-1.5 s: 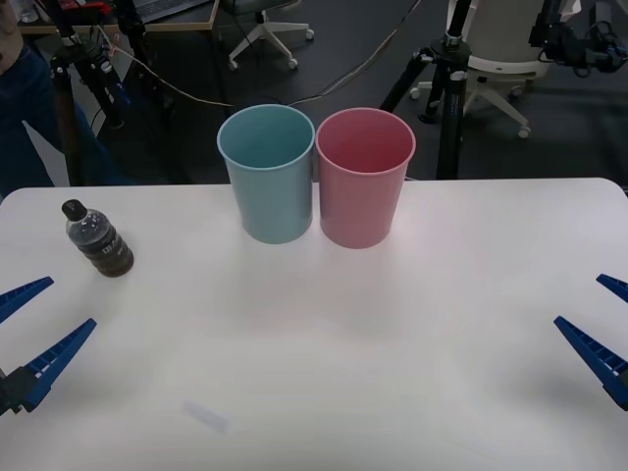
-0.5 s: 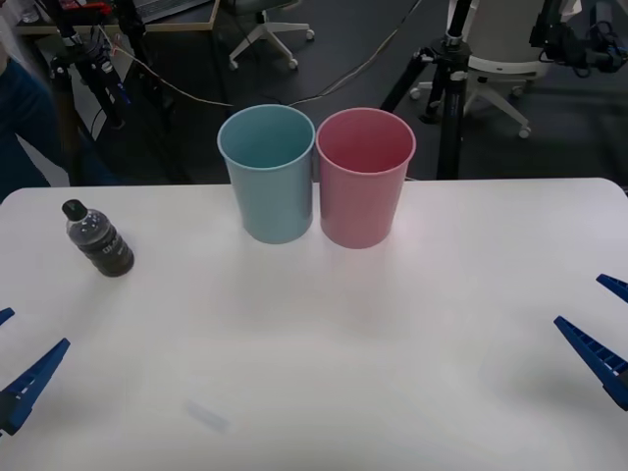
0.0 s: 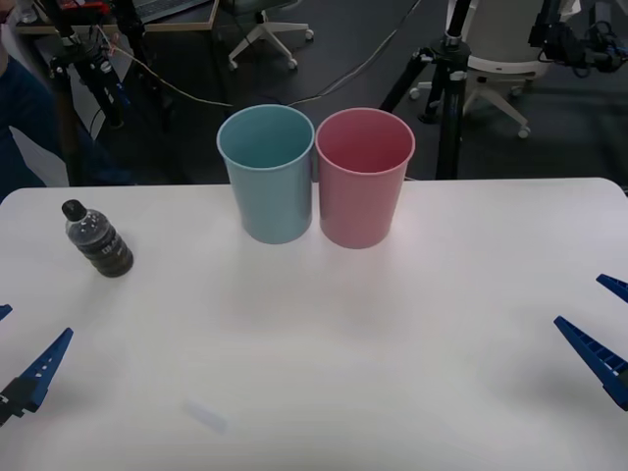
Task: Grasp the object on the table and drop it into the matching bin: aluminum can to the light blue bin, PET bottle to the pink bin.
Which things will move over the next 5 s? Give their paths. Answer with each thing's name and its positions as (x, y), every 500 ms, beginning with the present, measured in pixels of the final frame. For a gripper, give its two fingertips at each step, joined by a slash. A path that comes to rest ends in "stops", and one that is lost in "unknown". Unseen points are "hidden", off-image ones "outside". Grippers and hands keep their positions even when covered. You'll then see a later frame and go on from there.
PET bottle with brown drink: (101, 241) (101, 241) (101, 241) (101, 241) (101, 241) (101, 241) (101, 241) (102, 241) (106, 240) (104, 256) (110, 280)
robot's left gripper: (67, 332)/(11, 310) (88, 317)/(36, 298) (94, 298)/(42, 282) (107, 273)/(58, 260) (111, 255)/(60, 246) (117, 243)/(65, 236) (126, 231)/(75, 225) (111, 229)/(95, 227) (114, 226)/(104, 224) (113, 243)/(102, 241) (123, 271)/(113, 268)

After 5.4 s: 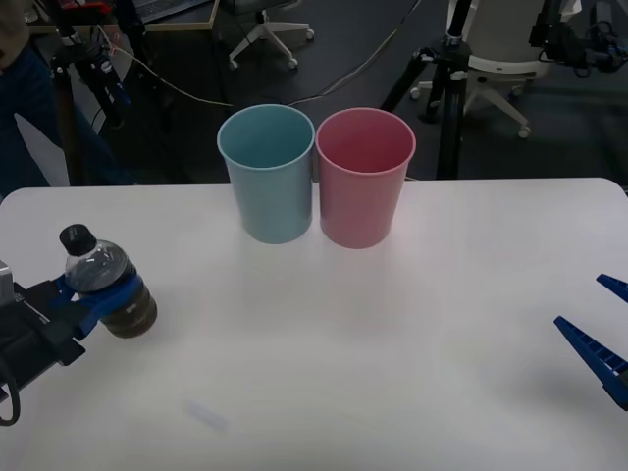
PET bottle with brown drink: (111, 285) (144, 251) (188, 203) (249, 133) (297, 74) (326, 52) (354, 55) (370, 60) (371, 61) (365, 164) (367, 185)
robot's left gripper: (128, 269)/(117, 262) (151, 243)/(141, 233) (229, 189)/(220, 178) (285, 124)/(276, 113) (318, 63)/(308, 55) (351, 34)/(340, 28) (378, 36)/(366, 31) (390, 52)/(379, 47) (390, 53)/(379, 49) (410, 58)/(359, 37) (413, 57)/(357, 35)

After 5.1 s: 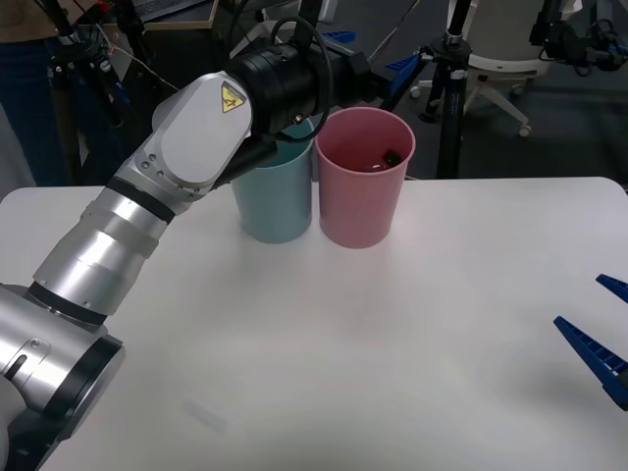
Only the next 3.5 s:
robot's left gripper: (414, 57)/(357, 34) (410, 55)/(354, 33) (393, 53)/(341, 26) (353, 54)/(309, 22) (302, 77)/(265, 43) (228, 123)/(193, 81) (161, 178)/(122, 136) (150, 239)/(110, 193)

